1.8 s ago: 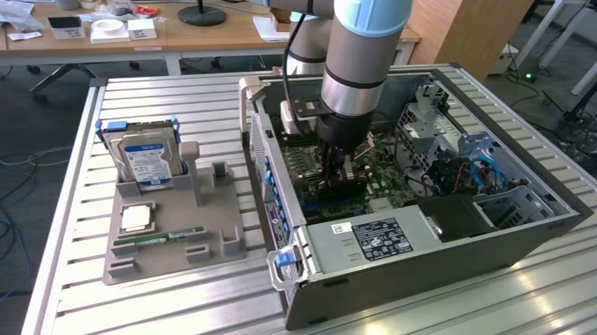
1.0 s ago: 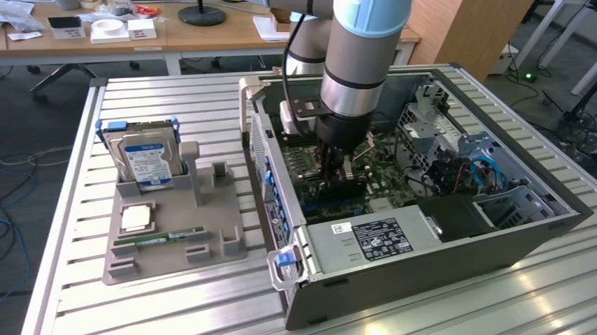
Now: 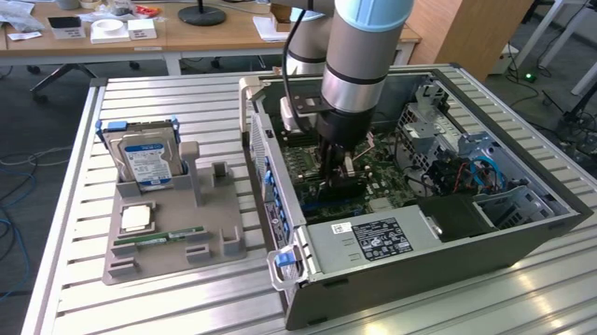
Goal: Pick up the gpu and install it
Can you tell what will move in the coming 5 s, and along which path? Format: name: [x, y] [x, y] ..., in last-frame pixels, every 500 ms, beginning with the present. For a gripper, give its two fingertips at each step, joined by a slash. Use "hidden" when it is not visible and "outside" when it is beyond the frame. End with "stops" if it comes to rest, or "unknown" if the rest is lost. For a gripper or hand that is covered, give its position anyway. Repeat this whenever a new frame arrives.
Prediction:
gripper: [325, 177]/[330, 190] [327, 171]/[331, 185] [328, 165]/[333, 179] [329, 160]/[334, 174] [330, 156]/[335, 170] [331, 152]/[337, 166] [332, 148]/[338, 161] [333, 147]/[338, 161] [334, 147]/[340, 161] stops

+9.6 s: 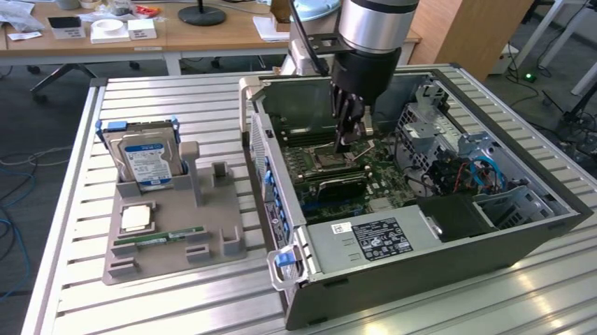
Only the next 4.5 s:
gripper: [340, 152]/[340, 152] [339, 156]/[339, 156] [338, 159]/[338, 159] [337, 161]/[337, 161] [337, 161]/[337, 162] [337, 162]/[337, 162] [336, 164]/[337, 164] [336, 165]/[336, 166] stops

